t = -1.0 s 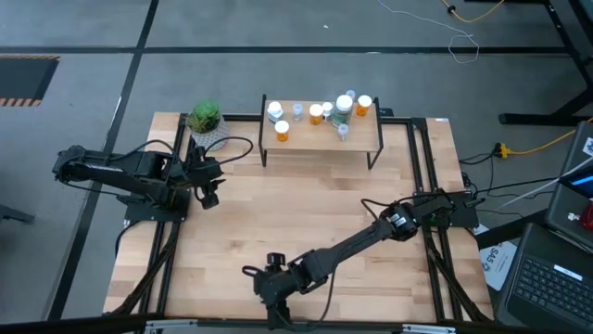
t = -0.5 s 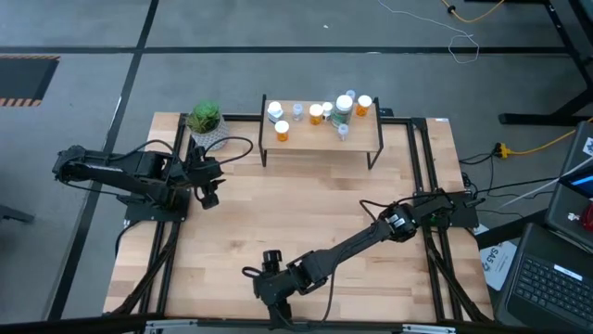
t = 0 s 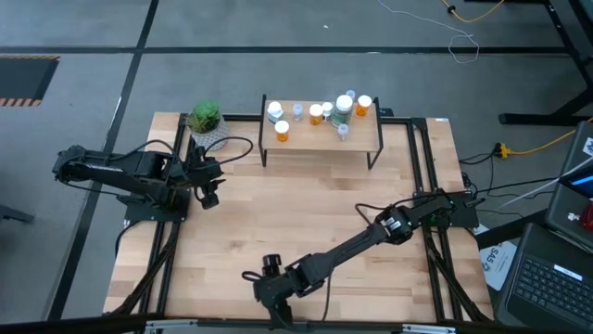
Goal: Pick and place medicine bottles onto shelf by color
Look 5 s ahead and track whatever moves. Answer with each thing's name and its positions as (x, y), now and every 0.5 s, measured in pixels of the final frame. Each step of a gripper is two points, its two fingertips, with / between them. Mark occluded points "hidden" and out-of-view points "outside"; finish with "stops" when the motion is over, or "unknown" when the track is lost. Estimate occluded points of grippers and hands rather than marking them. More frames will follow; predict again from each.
small translucent white bottle: hidden hidden (290, 198) hidden hidden hidden (302, 135) stops
robot's left gripper: (225, 173)/(227, 179) (225, 173)/(227, 179) (225, 173)/(227, 179) (225, 173)/(227, 179) (225, 173)/(227, 179) (225, 173)/(227, 179) (225, 173)/(227, 179) (228, 170)/(229, 177) (230, 180)/(230, 186) (236, 175)/(236, 181) (239, 178)/(240, 183)
robot's right gripper: (263, 303)/(261, 284) (262, 296)/(261, 286) (273, 231)/(276, 222) (299, 149)/(306, 143) (296, 133)/(303, 128) (293, 130)/(307, 124) (289, 119)/(306, 111) (312, 152)/(324, 135) (332, 177)/(340, 158) (337, 213)/(332, 194) (346, 217)/(341, 199)

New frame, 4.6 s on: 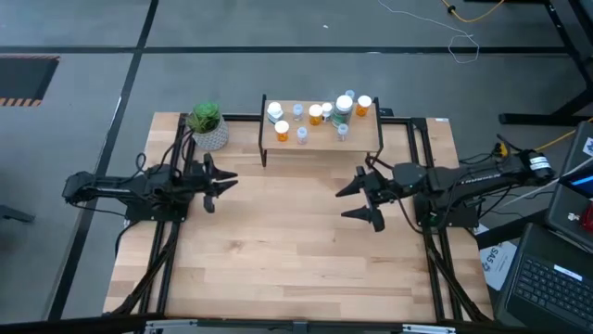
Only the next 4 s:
robot's right gripper: (340, 214)/(335, 196) (346, 218)/(342, 200) (359, 223)/(353, 206) (376, 229)/(367, 211) (383, 225)/(374, 206) stops

